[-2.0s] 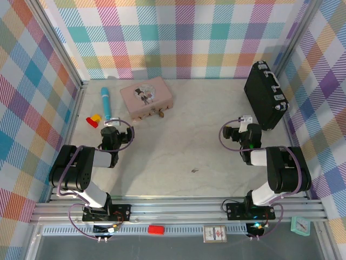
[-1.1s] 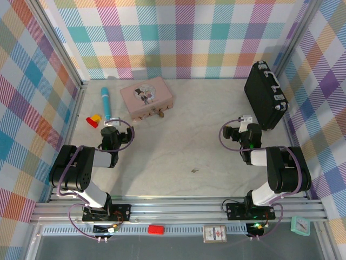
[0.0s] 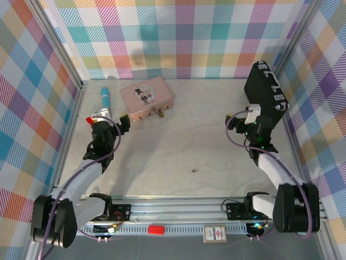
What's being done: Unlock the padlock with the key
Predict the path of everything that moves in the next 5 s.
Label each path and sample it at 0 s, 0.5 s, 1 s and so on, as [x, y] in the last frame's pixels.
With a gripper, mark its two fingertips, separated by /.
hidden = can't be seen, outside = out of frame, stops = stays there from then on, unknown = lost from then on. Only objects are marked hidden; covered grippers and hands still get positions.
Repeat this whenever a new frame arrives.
robot's left gripper: [103, 119]/[123, 115] [101, 136]/[118, 125] [128, 156]/[145, 152] [133, 154]/[151, 155] [134, 152]/[151, 153] stops
robot's right gripper: [230, 115]/[248, 115] [237, 116]/[253, 126] [211, 151]/[222, 160] [198, 170]/[205, 175] [190, 169]/[194, 173] [192, 170]/[195, 173] [193, 169]/[196, 172] [192, 170]/[195, 173] [192, 169]/[193, 170] [192, 166]/[193, 166] [184, 157]/[184, 157]

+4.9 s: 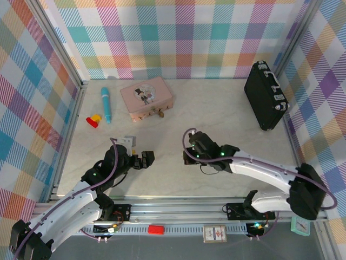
small metal key: hidden [173, 158] [173, 159] [173, 160] [173, 160] [173, 159] [170, 154] [172, 143] [180, 135] [182, 131] [181, 128]
robot's left gripper: [135, 151]/[152, 152] [147, 149]/[160, 150] [163, 152]/[171, 154] [170, 153]/[175, 155] [173, 154]/[176, 155] [175, 153]/[175, 154] [173, 150]/[173, 150] [168, 137]/[168, 137] [179, 129]/[179, 129] [180, 125]/[180, 125] [181, 122]/[181, 122]
robot's right gripper: [185, 155]/[185, 155] [177, 157]/[177, 157] [174, 158]/[175, 158] [173, 159]/[174, 159] [174, 158]/[174, 158] [174, 158]/[174, 158] [176, 154]/[179, 150] [187, 142]/[196, 145] [184, 126]/[187, 130] [182, 124]/[182, 128] [181, 124]/[181, 126]

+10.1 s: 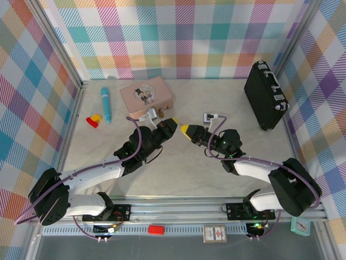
small metal key: [180, 125] [181, 125] [185, 128] [194, 138] [189, 138] [184, 127] [177, 128] [175, 129] stops
robot's left gripper: [177, 120]/[177, 120] [177, 120]/[177, 120] [172, 125]/[179, 120] [144, 128]/[159, 122] [159, 136]/[171, 130] [158, 132]/[169, 135] [167, 129]/[175, 139] [171, 130]/[176, 136] [173, 130]/[176, 134] [173, 130]/[177, 136] [175, 132]/[178, 136]
robot's right gripper: [182, 127]/[182, 128] [182, 128]/[182, 128] [186, 128]/[186, 128] [197, 140]/[197, 140] [188, 140]/[188, 140] [184, 129]/[184, 129] [176, 130]/[176, 130] [174, 132]/[174, 132] stops

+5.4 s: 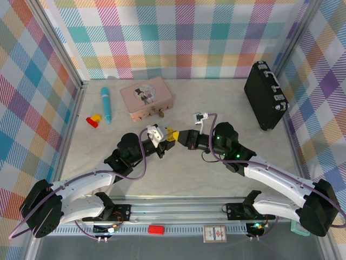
small metal key: [174, 131] [174, 131] [174, 130] [175, 130] [176, 125] hidden hidden hidden hidden [189, 138] [189, 139]
robot's left gripper: [175, 132]/[178, 135] [175, 132]/[177, 135] [176, 132]/[177, 135] [176, 133]/[176, 133] [173, 126]/[173, 126] [178, 128]/[178, 128] [171, 139]/[171, 139] [170, 144]/[170, 144] [176, 142]/[176, 142] [185, 133]/[185, 133] [185, 134]/[185, 134]
robot's right gripper: [174, 135]/[174, 135] [174, 135]/[174, 135] [174, 135]/[174, 135] [174, 135]/[174, 135] [179, 136]/[182, 136] [199, 134]/[201, 138] [200, 141]/[203, 145] [202, 145]/[205, 149] [197, 146]/[200, 150] [193, 140]/[195, 144] [191, 141]/[193, 145]

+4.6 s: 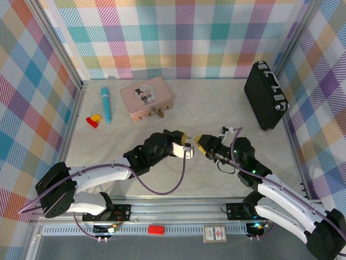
small metal key: [189, 138] [189, 139] [188, 141] [188, 141] [188, 140] [188, 139] [190, 137] [183, 132] [182, 130] stops
robot's left gripper: [184, 133]/[184, 133] [185, 134]/[185, 134] [185, 136]/[185, 136] [184, 136]/[184, 136] [185, 136]/[185, 136] [184, 136]/[184, 136] [164, 121]/[171, 129] [170, 127]/[175, 128] [176, 125]/[179, 124] [179, 123]/[180, 122] [179, 123]/[180, 123]
robot's right gripper: [196, 139]/[197, 142] [191, 140]/[192, 144] [191, 135]/[192, 139] [191, 138]/[193, 143] [189, 139]/[190, 142] [189, 139]/[189, 139] [194, 136]/[194, 136] [185, 132]/[185, 132] [182, 129]/[182, 129] stops

